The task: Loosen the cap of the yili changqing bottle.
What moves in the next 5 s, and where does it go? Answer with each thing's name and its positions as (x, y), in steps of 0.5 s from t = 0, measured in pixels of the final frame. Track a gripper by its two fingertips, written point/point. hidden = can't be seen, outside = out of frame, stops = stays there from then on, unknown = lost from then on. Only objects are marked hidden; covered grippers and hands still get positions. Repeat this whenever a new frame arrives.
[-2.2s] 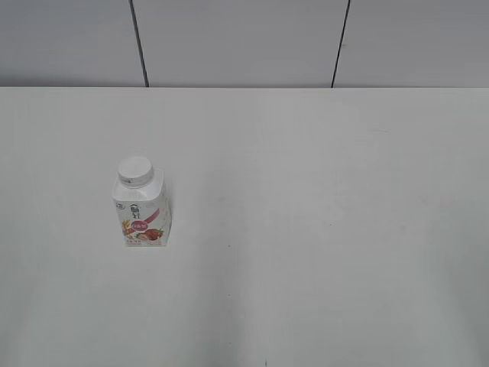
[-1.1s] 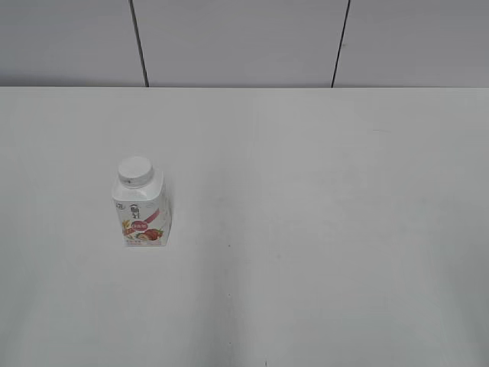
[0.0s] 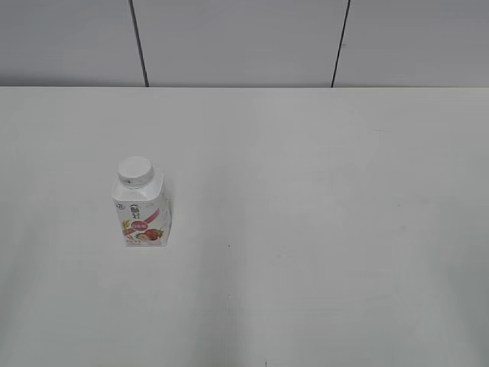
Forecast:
white yogurt bottle: (142, 208) (142, 208) (142, 208) (142, 208) (142, 208) (142, 208) (142, 208) (142, 208) (150, 209) (155, 210) (156, 209)
white round bottle cap: (135, 170) (135, 170) (135, 170) (135, 170) (135, 170) (135, 170) (135, 170) (135, 170) (142, 171) (147, 171) (147, 170)
robot's left gripper: outside outside outside outside outside (6, 105)/(40, 113) (39, 108)/(54, 117) (93, 159)/(102, 179) (110, 165)/(117, 189) (129, 171)/(137, 197) (144, 186)/(153, 212)

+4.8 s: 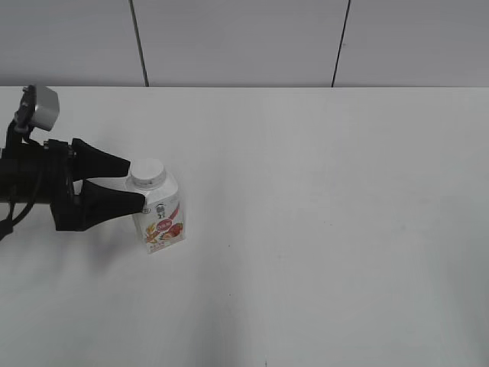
white yogurt bottle: (156, 210) (156, 207) (156, 209) (182, 199) (222, 206) (261, 214) (261, 231) (261, 236) stops
white round bottle cap: (147, 171) (145, 167) (147, 168) (171, 158) (216, 166) (260, 175) (261, 194) (261, 199) stops
robot's left gripper: (133, 177)/(141, 202) (142, 183)/(156, 208) (148, 190)/(157, 210) (177, 178)/(184, 201) (244, 173)/(251, 201) (255, 193)/(262, 220) (256, 208)/(262, 235) (257, 214)/(262, 242) stops
robot's right gripper: outside outside outside outside outside outside outside outside outside (414, 175)/(435, 134) (346, 190)/(344, 142)

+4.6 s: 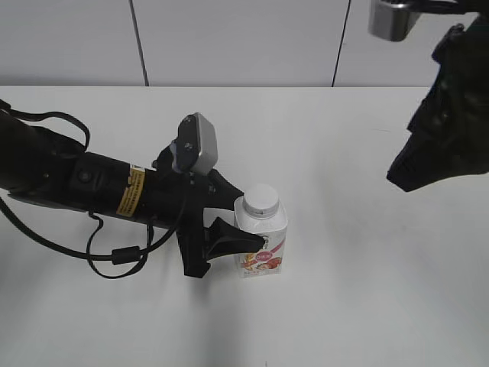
robot's right gripper: (401, 181)/(415, 136) (334, 193)/(331, 145) (292, 179)/(292, 136) (260, 198)/(259, 154) (261, 204)/(264, 165) (259, 209)/(262, 177) (258, 212)/(261, 181) (257, 211)/(260, 185) (256, 212)/(259, 186) (256, 212)/(259, 187) (265, 213)/(251, 187)

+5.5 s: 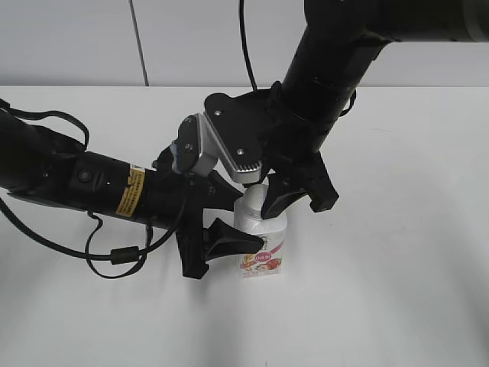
robot's right gripper: (266, 212)/(249, 187) (262, 221)/(241, 185) (256, 207)/(257, 170) (257, 192)/(287, 172) (258, 199)/(286, 177) (249, 202)/(274, 176) (255, 212)/(279, 187) (259, 214)/(274, 193) (273, 214)/(259, 188) (274, 217)/(258, 186) (274, 209)/(260, 167)

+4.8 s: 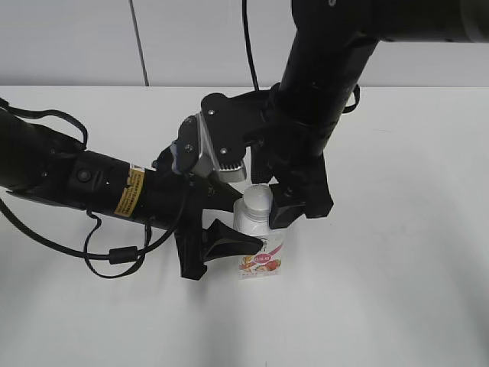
white yogurt bottle: (260, 237) (260, 237) (260, 237) (260, 237) (260, 237) (260, 237) (260, 237) (260, 238) (260, 238) (250, 217) (236, 190)
white round bottle cap: (259, 200) (260, 200) (260, 200) (260, 200) (260, 200) (259, 200) (259, 200) (284, 187) (330, 163) (351, 153) (365, 148)
robot's left gripper: (254, 220)/(257, 248) (254, 220)/(257, 248) (254, 220)/(257, 248) (253, 220)/(257, 248) (253, 220)/(257, 248) (253, 221)/(257, 249) (253, 222)/(256, 250) (253, 223)/(256, 251) (251, 220)/(255, 248) (242, 199)/(251, 223) (231, 173)/(244, 193)
robot's right gripper: (276, 222)/(258, 183) (260, 201)/(273, 164) (247, 198)/(282, 176) (247, 212)/(280, 188) (252, 207)/(275, 191) (259, 217)/(264, 191) (270, 216)/(254, 189) (277, 218)/(260, 191) (322, 181)/(317, 154) (386, 138)/(392, 117) (353, 154)/(372, 144)

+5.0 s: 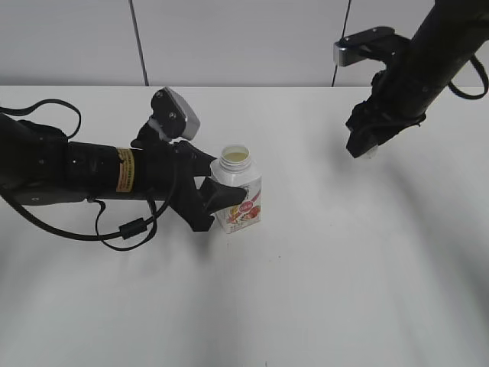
white round bottle cap: (365, 148) (352, 170) (346, 182) stops
robot's left gripper: (231, 173)/(244, 193) (230, 169)/(244, 188) (230, 170)/(244, 189) (228, 171)/(245, 196) (210, 168)/(226, 196) (173, 172)/(187, 201) (45, 111)/(79, 137) outside/(33, 101) outside outside outside
robot's right gripper: (353, 154)/(372, 144) (339, 176)/(358, 170) (335, 184)/(359, 176) (332, 185)/(361, 175) (336, 164)/(367, 154) (342, 142)/(374, 131) (342, 113)/(375, 102) (375, 79)/(411, 66) (450, 93)/outside outside outside

